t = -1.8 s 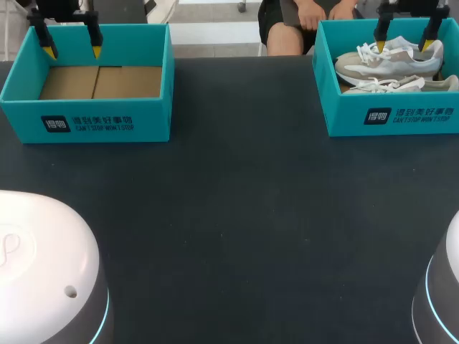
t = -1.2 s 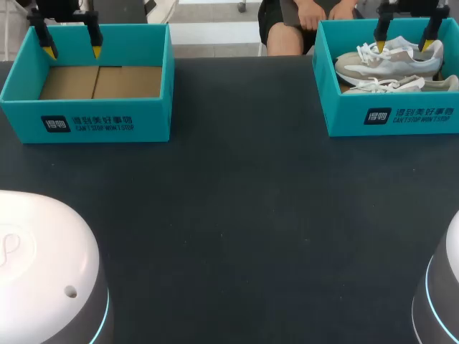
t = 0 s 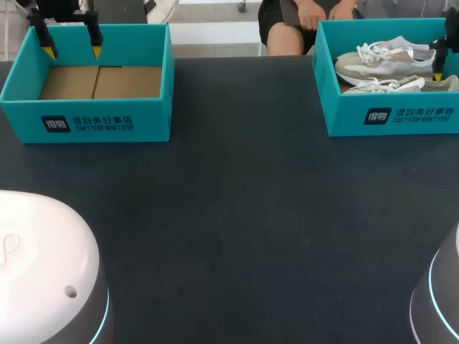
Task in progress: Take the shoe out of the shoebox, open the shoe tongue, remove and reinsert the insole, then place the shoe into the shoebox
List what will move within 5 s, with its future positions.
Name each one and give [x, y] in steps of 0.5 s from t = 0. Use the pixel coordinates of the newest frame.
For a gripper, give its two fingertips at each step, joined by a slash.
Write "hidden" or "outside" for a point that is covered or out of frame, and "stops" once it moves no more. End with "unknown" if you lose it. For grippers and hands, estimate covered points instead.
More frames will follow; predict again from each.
white sneaker: [399, 93] [399, 93] [399, 93] [398, 90] [401, 72] [407, 47] [410, 33] [390, 40] [357, 77] [340, 87] [321, 103]
robot's right gripper: [439, 85]/outside [439, 89]/outside [439, 100]/[456, 100] [449, 102]/[455, 101] outside outside outside outside [429, 81]/[434, 80] [400, 105]/[405, 105] [401, 106]/[406, 106]

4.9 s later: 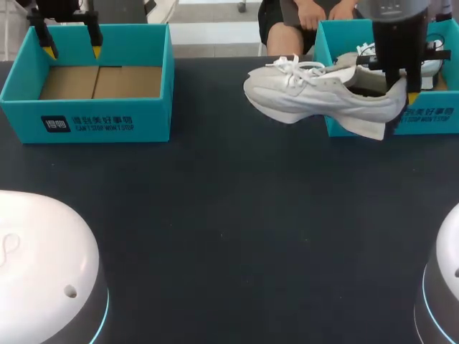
white sneaker: [326, 96] [298, 131] [269, 166] [248, 189] [238, 196] [230, 205] [226, 220] [223, 228] stops
black insole: [331, 99] [304, 131] [277, 164] [257, 186] [246, 192] [238, 202] [234, 215] [231, 223] stops
robot's right gripper: [401, 106]/[406, 106] [397, 108]/[402, 108] [357, 157]/[363, 157] [329, 185]/[334, 185] [324, 188]/[329, 187] [306, 209]/[310, 208] [292, 220]/[295, 219] [285, 215]/[301, 211] [255, 207]/[294, 188] [255, 207]/[292, 184] [265, 211]/[288, 176]

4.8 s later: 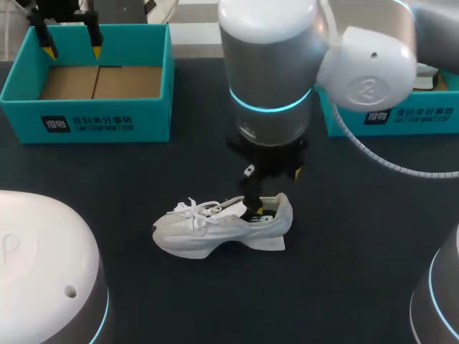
robot's right gripper: [259, 213]/[289, 183] [276, 214]/[286, 176] [278, 210]/[275, 172] [299, 212]/[294, 177] [312, 222]/[306, 190] [312, 235]/[310, 200] [321, 234]/[321, 200] [327, 233]/[325, 200] [320, 232]/[320, 200] [314, 231]/[313, 200] [296, 235]/[296, 204]

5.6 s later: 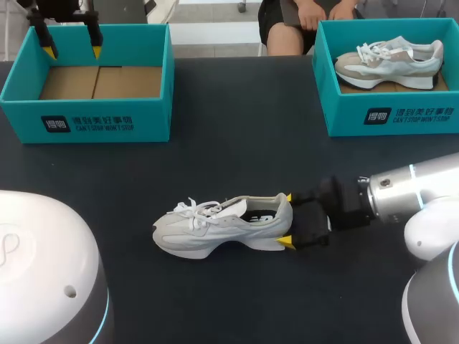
robot's left gripper: [59, 60]/[96, 59] [59, 60]/[96, 59] [59, 60]/[96, 59] [59, 60]/[96, 59] [74, 68]/[113, 66] [98, 95]/[140, 91] [107, 108]/[150, 105] [129, 142]/[173, 138] [157, 185]/[201, 180] [193, 194]/[235, 192] [218, 203]/[257, 201]
robot's right gripper: [278, 244]/[279, 212] [264, 244]/[265, 213] [261, 245]/[262, 217] stops

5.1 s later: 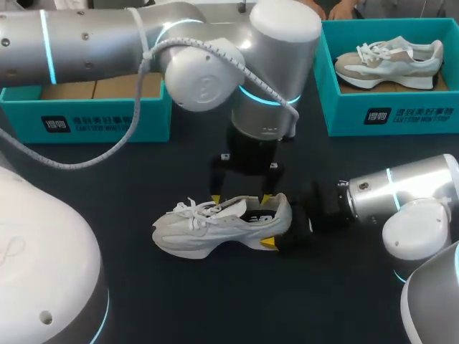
robot's left gripper: [219, 204]/[258, 202] [217, 211]/[255, 212] [217, 212]/[243, 213] [225, 215]/[227, 216] [207, 218]/[209, 218] [169, 225]/[171, 225] [152, 235]/[160, 233] [135, 238]/[171, 229] [134, 216]/[176, 206] [154, 180]/[199, 182] [186, 163]/[228, 181]

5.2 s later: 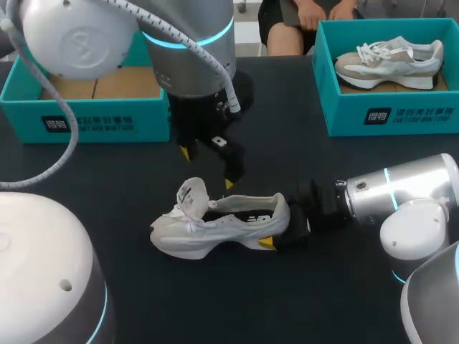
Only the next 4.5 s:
robot's left gripper: [194, 161]/[231, 186] [213, 167]/[217, 177] [214, 174]/[214, 174] [232, 181]/[232, 181] [235, 207]/[235, 208] [236, 211]/[237, 211] [242, 221]/[242, 222] [239, 230]/[239, 231] [238, 233]/[238, 237] [238, 228]/[237, 243]

